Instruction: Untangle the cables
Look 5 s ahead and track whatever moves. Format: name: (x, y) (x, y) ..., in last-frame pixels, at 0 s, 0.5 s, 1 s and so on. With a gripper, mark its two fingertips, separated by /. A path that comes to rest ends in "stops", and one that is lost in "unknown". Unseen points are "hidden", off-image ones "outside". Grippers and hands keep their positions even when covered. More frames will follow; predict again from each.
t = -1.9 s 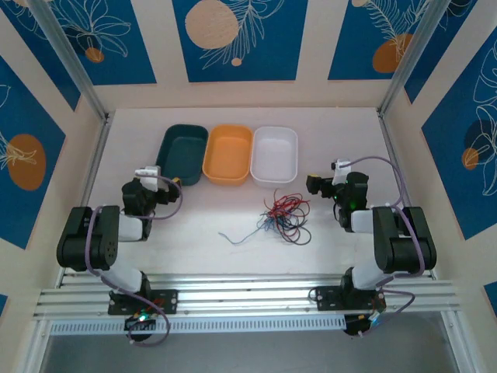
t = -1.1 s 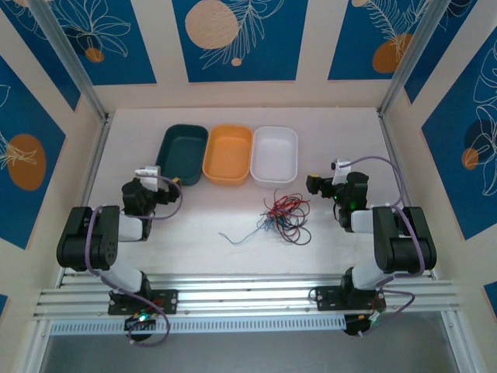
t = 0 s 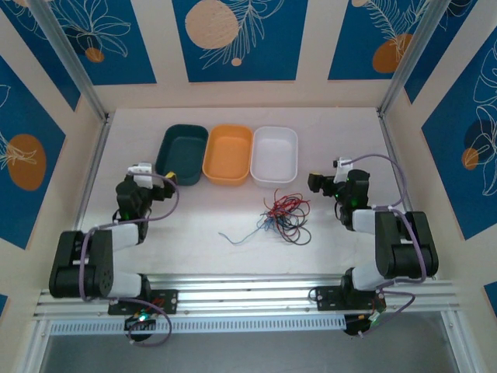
tangled cable bundle: (281, 221) (281, 221) (281, 221) (281, 221) (280, 221) (275, 223) (268, 227) stops
red cable: (287, 206) (287, 206) (287, 206) (287, 206) (285, 206) (276, 208) (267, 210) stops
red cable: (286, 211) (286, 211) (286, 211) (286, 211) (284, 211) (277, 213) (268, 215) stops
robot's left gripper: (144, 172)/(170, 174) (154, 163)/(180, 163) (225, 183)/(248, 192) (271, 189)/(284, 198) (279, 199)/(280, 200) (266, 206)/(266, 206) (254, 212)/(255, 212) (247, 213)/(252, 215) (247, 211)/(252, 213) stops
robot's right gripper: (314, 174)/(339, 173) (330, 163)/(355, 171) (315, 191)/(336, 203) (316, 199)/(336, 214) (307, 206)/(326, 218) (292, 207)/(310, 217) (280, 203)/(294, 211) (261, 197)/(272, 202) (254, 199)/(264, 204) (256, 198)/(262, 201) (260, 199)/(262, 200)

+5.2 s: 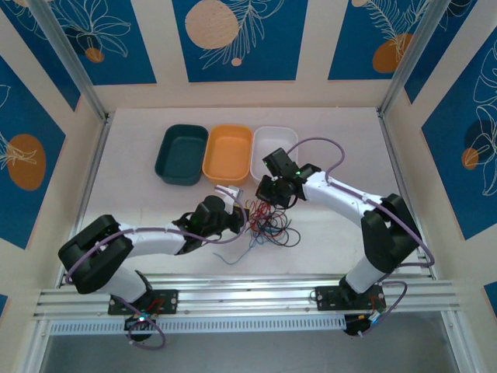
tangled cable bundle: (268, 228) (267, 228) (265, 225) (262, 222) (267, 225) (272, 228) (275, 229) (279, 229) (281, 229) (277, 229) (269, 230)
red cable: (263, 211) (262, 209) (261, 206) (264, 200) (274, 203) (284, 206) (289, 207) (293, 208) (297, 203) (305, 193) (317, 181)
red cable: (265, 215) (263, 214) (262, 211) (262, 207) (270, 210) (278, 212) (282, 213) (285, 214) (286, 212) (281, 211) (273, 211)
robot's left gripper: (247, 210)/(249, 210) (246, 209)/(248, 209) (245, 208)/(247, 209) (245, 206)/(248, 207) (244, 207)/(252, 210) (247, 198)/(264, 207) (253, 193)/(272, 206) (270, 200)/(282, 222) (280, 211)/(282, 215) (268, 216)/(268, 216) (258, 214)/(258, 215)
robot's right gripper: (263, 198)/(263, 198) (268, 192)/(268, 192) (272, 187)/(272, 187) (281, 186)/(281, 186) (293, 184)/(294, 184) (309, 184)/(309, 184) (318, 185)/(318, 185) (318, 183)/(319, 183) (322, 177)/(323, 177) (335, 170)/(335, 170) (350, 158)/(350, 158)

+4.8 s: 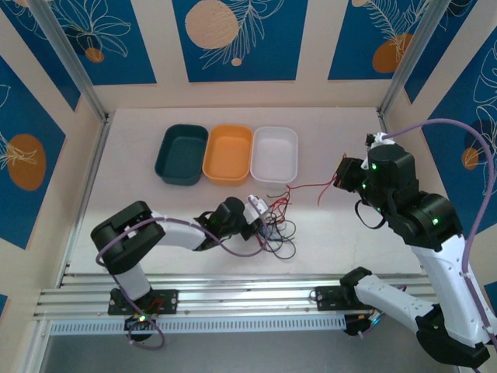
tangled cable bundle: (273, 230) (263, 231) stops
red cable: (312, 186) (324, 173) (324, 168) (325, 163) (322, 155) (302, 134) (288, 124) (274, 143) (272, 158) (273, 161) (273, 163)
red cable: (276, 211) (268, 211) (267, 212) (265, 213) (264, 214) stops
robot's left gripper: (262, 215)/(262, 216) (252, 215)/(252, 215) (245, 214)/(249, 219) (242, 202)/(259, 224) (236, 184)/(258, 205) (206, 175)/(235, 184) (194, 180)/(224, 186) (191, 181)/(221, 187) (194, 183)/(224, 189) stops
robot's right gripper: (345, 162)/(345, 162) (354, 148)/(354, 148) (368, 140)/(368, 140) (355, 136)/(355, 136) (331, 125)/(332, 125) (310, 98)/(310, 98) (293, 88)/(293, 88) (277, 107)/(277, 107) (278, 131)/(278, 131) (277, 135)/(277, 135) (272, 143)/(272, 143)

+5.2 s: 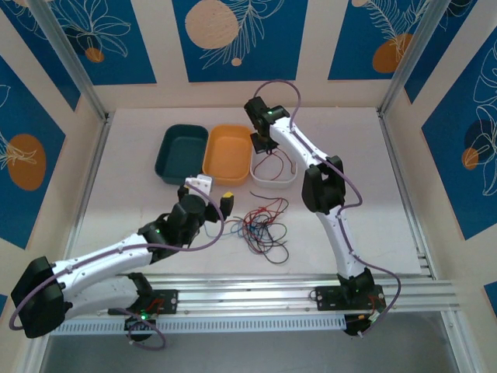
red cable: (261, 214) (261, 214) (261, 214) (261, 214) (261, 214) (261, 214) (261, 214) (261, 214) (261, 214) (262, 211) (264, 201)
robot's left gripper: (197, 185)/(226, 192) (197, 186)/(226, 193) (197, 186)/(226, 193) (197, 186)/(226, 193) (200, 188)/(229, 196) (210, 193)/(237, 202) (213, 194)/(239, 202) (211, 196)/(237, 203) (220, 195)/(245, 205) (237, 196)/(258, 214) (239, 203)/(260, 218)
robot's right gripper: (269, 146)/(269, 146) (265, 149)/(265, 149) (260, 148)/(267, 148) (264, 137)/(276, 137) (271, 150)/(285, 150) (276, 195)/(289, 198) (266, 196)/(277, 202) (263, 203)/(271, 207) (262, 205)/(266, 206) (266, 200)/(266, 200) (269, 193)/(269, 193)

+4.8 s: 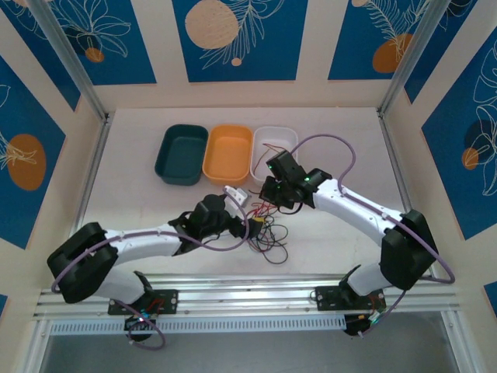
red cable: (263, 208) (266, 190) (268, 173) (271, 155) (275, 143) (277, 133) (275, 134) (271, 134) (269, 146) (266, 156) (267, 159)
robot's left gripper: (241, 202)/(261, 218) (236, 202)/(257, 213) (230, 201)/(252, 209) (226, 201)/(250, 208) (225, 201)/(249, 207) (220, 194)/(245, 201) (212, 193)/(238, 200) stops
robot's right gripper: (267, 196)/(267, 196) (270, 189)/(271, 189) (270, 176)/(270, 176) (278, 154)/(278, 154) (283, 137)/(283, 137) (286, 127)/(286, 127) (282, 127)/(282, 127) (277, 124)/(277, 124) (272, 139)/(273, 139) (271, 159)/(271, 159) (275, 168)/(276, 169)

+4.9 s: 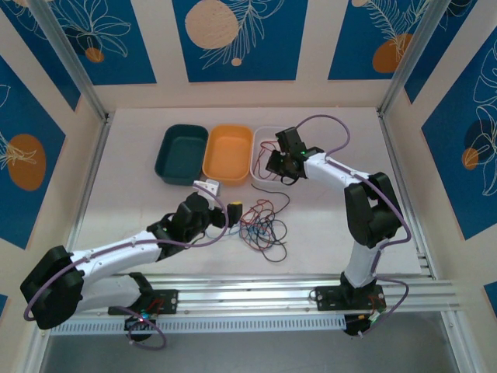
robot's left gripper: (212, 195)/(237, 202) (212, 195)/(237, 202) (215, 198)/(240, 206) (241, 195)/(258, 206) (251, 208)/(264, 218) (256, 214)/(260, 217) (259, 208)/(260, 208) (256, 195)/(256, 195) (250, 183)/(250, 183) (244, 177)/(244, 177) (240, 184)/(240, 184)
robot's right gripper: (275, 167)/(275, 167) (278, 171)/(283, 172) (285, 165)/(298, 169) (294, 163)/(321, 173) (307, 171)/(333, 185) (309, 174)/(333, 189) (300, 175)/(322, 188) (284, 182)/(300, 186) (274, 194)/(286, 193) (270, 193)/(282, 190) (271, 190)/(285, 183)

